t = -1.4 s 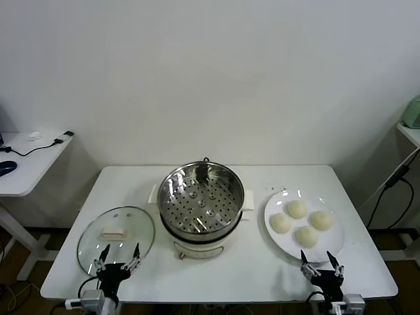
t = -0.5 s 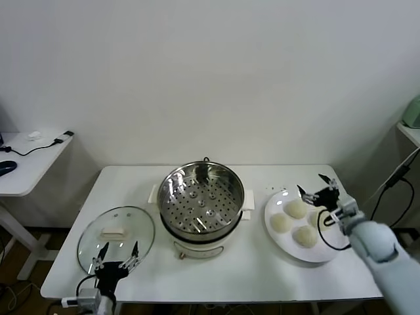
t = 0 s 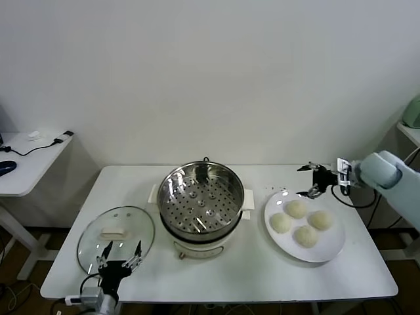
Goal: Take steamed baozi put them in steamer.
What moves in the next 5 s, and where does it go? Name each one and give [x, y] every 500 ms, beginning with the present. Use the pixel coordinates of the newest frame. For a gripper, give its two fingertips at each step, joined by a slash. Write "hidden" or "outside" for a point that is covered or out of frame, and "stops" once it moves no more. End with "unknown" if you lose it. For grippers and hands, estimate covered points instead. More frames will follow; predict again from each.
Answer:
white baozi: [297, 209] [296, 209] [296, 209] [292, 201] [283, 181] [256, 171] [217, 176] [205, 181] [204, 183] stops
robot's right gripper: [302, 178]/[304, 201] [305, 195]/[311, 216] [299, 199]/[303, 219] [297, 199]/[300, 217] [287, 177]/[293, 194] [230, 158]/[248, 173] [200, 176]/[221, 181] [194, 180]/[213, 184] [192, 176]/[216, 181] [249, 155]/[270, 171] [288, 195]/[299, 218]

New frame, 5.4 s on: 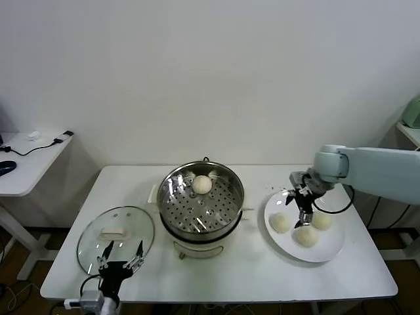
white baozi: [281, 222] [281, 222] [277, 216] [262, 183] [227, 180] [186, 196] [182, 201] stops
robot's right gripper: [288, 207]/[295, 230] [281, 211]/[285, 233] [282, 213]/[285, 229] [267, 171]/[271, 188] [203, 169]/[206, 187] [185, 191]/[188, 208] [180, 189]/[184, 211] [235, 170]/[243, 193] [305, 205]/[313, 230] [311, 223]/[316, 247] [307, 227]/[311, 248]

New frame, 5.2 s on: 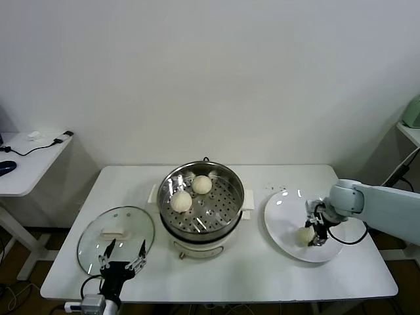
white baozi: [306, 236] [303, 207] [243, 173] [205, 208] [198, 222] stops
white baozi: hidden [321, 220] [321, 220] [321, 220] [321, 220] [321, 220] [321, 220] [321, 220] [321, 220] [319, 217] [308, 207]
robot's right gripper: [308, 229]/[311, 246] [296, 188]/[301, 203] [221, 169]/[237, 181] [194, 211]/[213, 215] [187, 220]/[209, 222] [202, 192]/[229, 199] [296, 167]/[314, 187] [326, 199]/[336, 221] [325, 208]/[332, 229] [320, 212]/[325, 229] [309, 187]/[313, 203]

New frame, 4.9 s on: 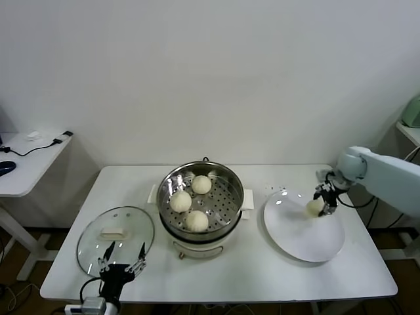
white baozi: [316, 208] [276, 202] [236, 195] [221, 198] [221, 203] stops
robot's left gripper: [115, 242]/[144, 242] [117, 238]/[146, 240] [116, 238]/[144, 239] [115, 238]/[144, 239] [114, 237]/[143, 238] [113, 232]/[142, 232] [108, 219]/[137, 220] [103, 213]/[132, 216] [97, 215]/[127, 218] [88, 224]/[112, 235] [99, 227]/[112, 240]
robot's right gripper: [314, 196]/[318, 212] [263, 157]/[267, 174] [224, 177]/[226, 195] [225, 191]/[227, 209] [221, 186]/[225, 209] [211, 134]/[206, 158] [273, 114]/[255, 131] [312, 166]/[290, 173] [317, 222]/[294, 222] [318, 230]/[293, 230] [318, 227]/[293, 227]

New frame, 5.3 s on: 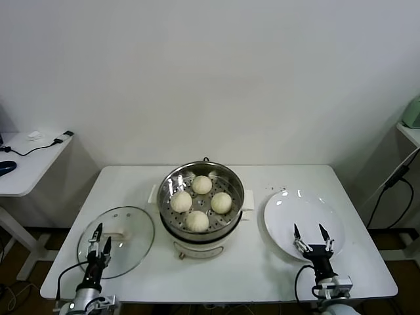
glass lid with white handle: [116, 242] [116, 242] [115, 242] [102, 233] [114, 218] [148, 201] [180, 191] [202, 194] [201, 198] stops
robot's left gripper: [101, 224]/[111, 237] [105, 220]/[112, 232] [109, 224]/[112, 229] [102, 221]/[102, 222] [76, 186]/[77, 187] [121, 168]/[122, 170] [176, 168]/[177, 169] [196, 171]/[196, 173] [197, 175]/[197, 177] [199, 176]/[200, 179] [202, 170]/[207, 184]
robot's right gripper: [318, 227]/[293, 226] [318, 224]/[293, 224] [317, 222]/[292, 222] [319, 222]/[293, 222] [324, 223]/[298, 223] [325, 224]/[298, 225] [328, 224]/[301, 225] [330, 223]/[303, 223] [331, 221]/[303, 221] stops

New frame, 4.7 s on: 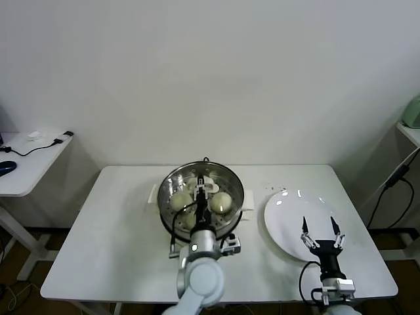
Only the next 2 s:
robot's left gripper: [201, 174]/[202, 182] [195, 168]/[206, 186] [135, 168]/[164, 180] [110, 209]/[139, 212] [106, 228]/[133, 228]
robot's right gripper: [330, 219]/[303, 219] [326, 221]/[300, 221] [329, 224]/[302, 224] [329, 231]/[303, 230] [327, 232]/[301, 230]

